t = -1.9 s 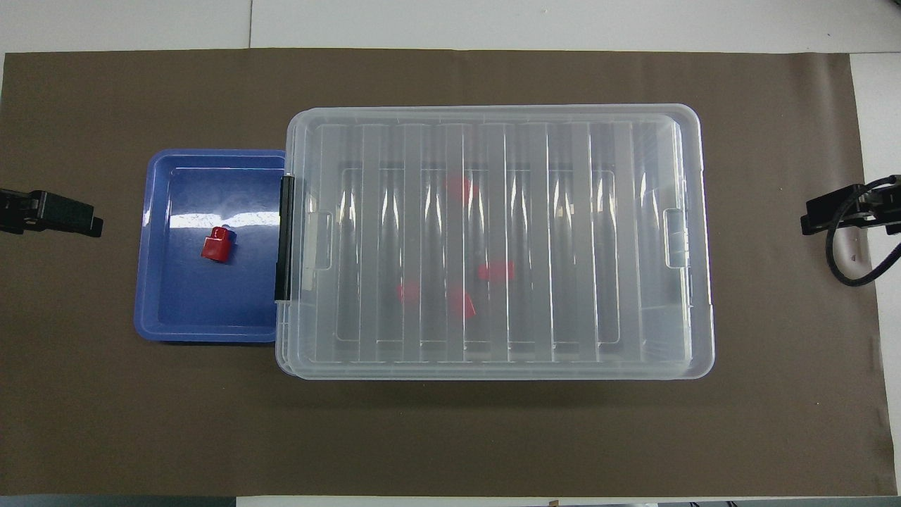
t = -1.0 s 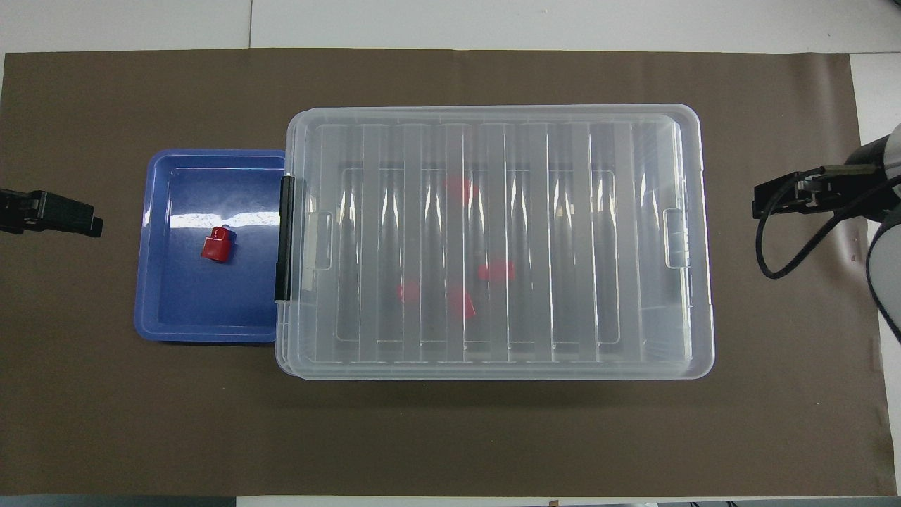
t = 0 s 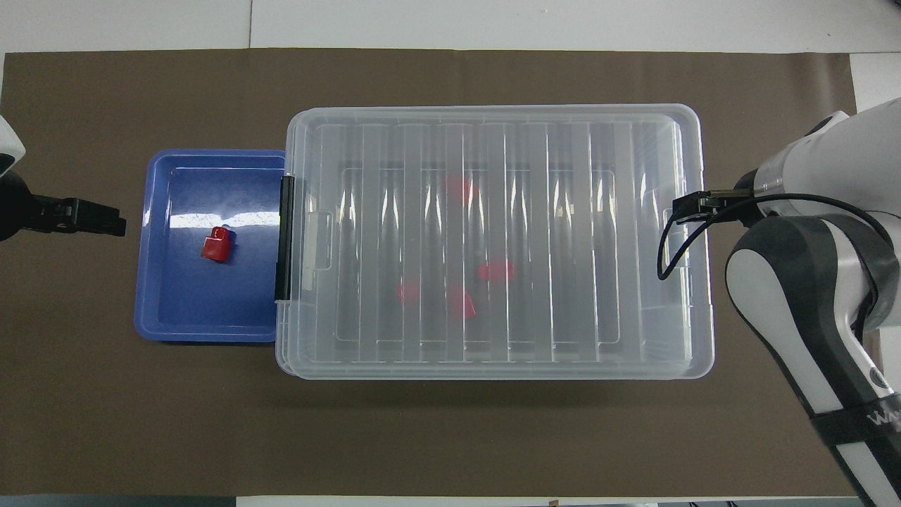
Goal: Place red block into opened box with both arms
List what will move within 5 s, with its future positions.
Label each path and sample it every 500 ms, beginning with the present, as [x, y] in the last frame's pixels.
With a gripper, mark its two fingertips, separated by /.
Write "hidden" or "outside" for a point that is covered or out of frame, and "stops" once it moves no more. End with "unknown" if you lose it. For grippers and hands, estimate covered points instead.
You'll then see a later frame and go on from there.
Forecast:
clear plastic lid: [497, 241] [498, 241] [518, 242] [552, 243] [584, 245] [609, 245] [631, 246] [644, 246] stops
red block: [217, 245] [217, 245] [217, 245] [217, 245] [219, 244] [212, 242] [211, 236] [286, 250] [354, 245] [386, 231] [389, 229]
robot's left gripper: [112, 224]/[42, 222] [164, 241]/[104, 236] [221, 244]/[170, 235] [239, 249]/[192, 239] [235, 247]/[197, 243] [225, 243]/[207, 242] [208, 239]/[187, 238] [295, 247]/[272, 247] [366, 240]/[344, 241] [392, 224]/[372, 225] [393, 224]/[375, 225]
robot's right gripper: [744, 217]/[683, 215] [738, 222]/[679, 220] [768, 220]/[708, 219] [800, 219]/[741, 223] [831, 221]/[772, 227] [858, 223]/[799, 233] [874, 225]/[815, 237] [895, 229]/[836, 242] outside/[848, 229] outside/[855, 227] outside/[876, 236]

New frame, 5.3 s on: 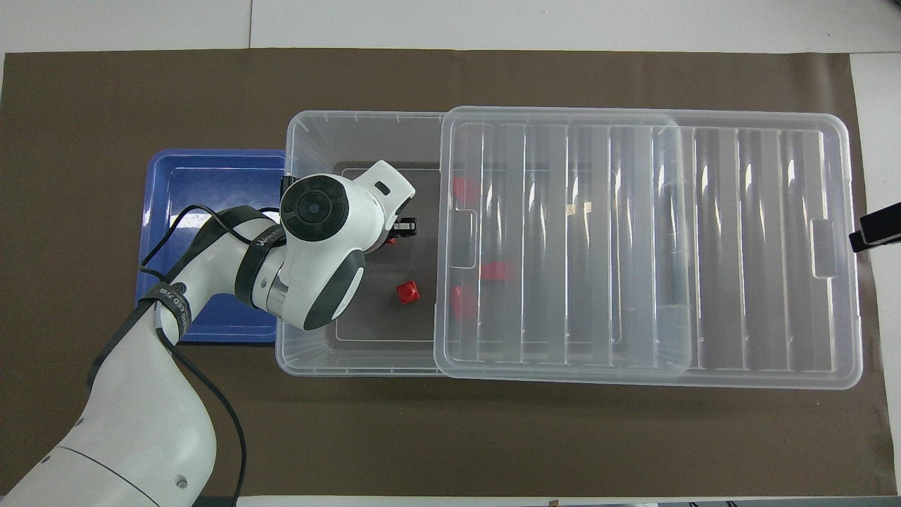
clear plastic lid: [648, 246] [648, 246] [648, 246] [648, 246] [648, 246] [648, 246] [648, 246] [643, 246] [622, 245] [589, 243] [560, 242]
robot's left gripper: [393, 226]/[375, 227] [401, 215]/[355, 218] [387, 214]/[332, 218] [336, 237]/[272, 243] [241, 214]/[176, 218] [169, 204]/[99, 204] [114, 200]/[39, 199] stops
robot's right gripper: outside/[859, 241] outside/[847, 231] outside/[830, 228] outside/[829, 231] outside/[830, 231] outside/[876, 232] outside [873, 240]/[873, 240] [840, 232]/[839, 232] [797, 228]/[797, 228] [770, 226]/[770, 226]

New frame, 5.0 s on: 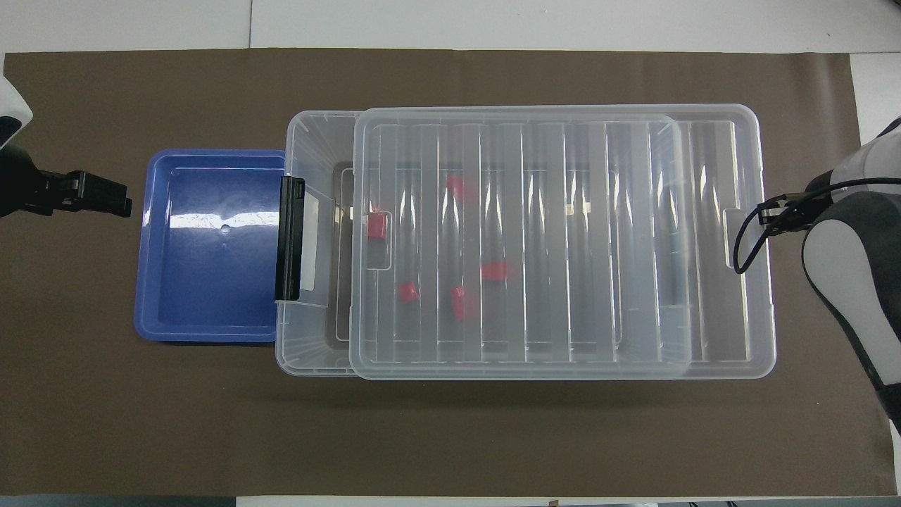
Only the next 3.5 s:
clear plastic lid: [560, 242] [536, 241] [509, 242] [496, 242] stops
robot's right gripper: [770, 226]/[770, 226] [747, 226]/[746, 226] [727, 226]/[726, 226] [708, 228]/[708, 228] [709, 229]/[709, 229] [791, 226]/[741, 221] [890, 221]/[809, 209] [899, 217]/[820, 210]

